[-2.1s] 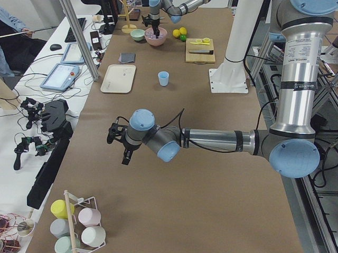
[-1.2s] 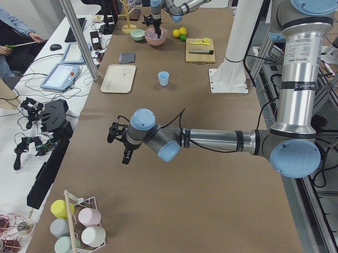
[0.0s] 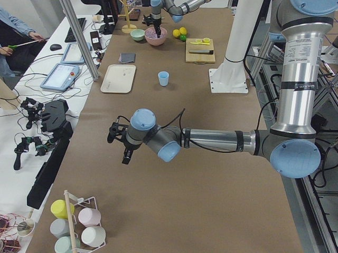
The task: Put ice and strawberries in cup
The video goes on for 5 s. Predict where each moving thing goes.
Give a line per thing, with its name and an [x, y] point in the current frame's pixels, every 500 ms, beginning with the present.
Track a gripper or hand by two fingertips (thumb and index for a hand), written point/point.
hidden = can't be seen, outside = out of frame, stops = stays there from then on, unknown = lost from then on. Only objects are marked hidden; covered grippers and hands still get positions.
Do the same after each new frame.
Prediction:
clear ice cube: [158, 36] [158, 36] [158, 36] [158, 36] [155, 33] [151, 32] [153, 40] [158, 51] [159, 59] [160, 66] [161, 71]
hand on the right: [41, 36]/[43, 40] [41, 36]/[43, 40] [41, 36]/[43, 40] [41, 36]/[43, 40] [41, 36]/[44, 40] [41, 30]/[44, 33] [40, 24]/[44, 27] outside outside outside outside
robot's right gripper: [159, 38]/[157, 35] [158, 38]/[157, 35] [158, 37]/[157, 36] [158, 37]/[157, 36] [156, 35]/[156, 34] [151, 32]/[150, 30] [151, 39]/[151, 37] [160, 53]/[161, 52] [163, 65]/[163, 63] [159, 69]/[159, 67] [161, 72]/[161, 70]

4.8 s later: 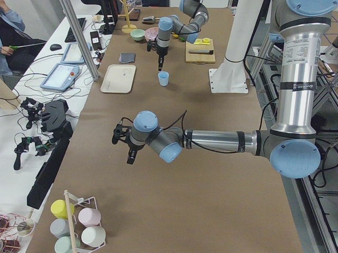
robot's left gripper: [129, 161]/[134, 145] [129, 161]/[134, 145] [129, 159]/[134, 144] [127, 159]/[132, 144] [127, 152]/[132, 137] [134, 140]/[138, 126] [138, 136]/[144, 124] [144, 140]/[149, 128] [149, 144]/[154, 133] [152, 145]/[157, 134] [153, 145]/[157, 135]
robot's right gripper: [159, 71]/[160, 69] [162, 74]/[163, 72] [162, 74]/[162, 70] [151, 62]/[152, 56] [139, 39]/[140, 34] [142, 21]/[141, 17] [151, 15]/[150, 11] [156, 14]/[155, 10] stops

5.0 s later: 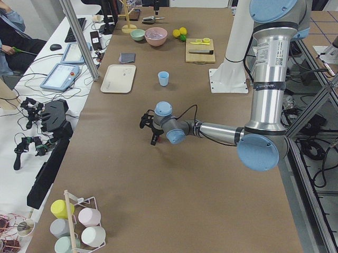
red strawberry: [158, 139] [157, 130] [156, 121] [155, 109] [152, 85] [158, 77] [165, 72] hidden hidden hidden hidden
robot's left gripper: [153, 145]/[157, 135] [154, 142]/[156, 138] [155, 138]/[157, 134] [150, 107]/[151, 104] [152, 81]/[153, 78] [164, 73]/[165, 70] [167, 72]/[168, 69] [163, 74]/[164, 71] [163, 75]/[164, 72] [161, 75]/[164, 67] [152, 78]/[155, 69]

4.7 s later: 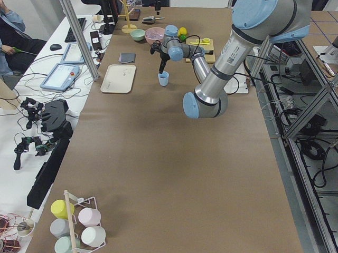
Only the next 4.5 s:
reacher stick with green handle: [23, 52] [22, 50] [20, 49] [19, 47] [20, 33] [21, 18] [21, 7] [19, 10] [18, 13] [17, 16]
hand on the left: [15, 50]/[14, 53] [12, 47]/[11, 50] [9, 44]/[8, 48] [5, 42]/[5, 46] outside outside outside outside outside [11, 35]/[14, 38]
hand on the right: outside outside outside outside outside outside [5, 10]/[2, 11] [11, 9]/[10, 9] [17, 7]/[18, 6] [22, 6]/[25, 3]
robot's left gripper: [159, 74]/[162, 66] [146, 84]/[150, 74] [125, 109]/[131, 98] [119, 148]/[126, 133] [126, 172]/[132, 154] [125, 173]/[130, 154] [123, 171]/[128, 153] [121, 181]/[127, 163] [127, 184]/[132, 166] [124, 179]/[129, 161]
robot's right gripper: [158, 16]/[156, 12] [158, 16]/[156, 12] [157, 16]/[155, 12] [156, 17]/[154, 13] [153, 16]/[152, 11] [152, 13]/[151, 9] [152, 12]/[151, 8] [151, 12]/[150, 8] [150, 13]/[148, 8] [148, 12]/[146, 7]

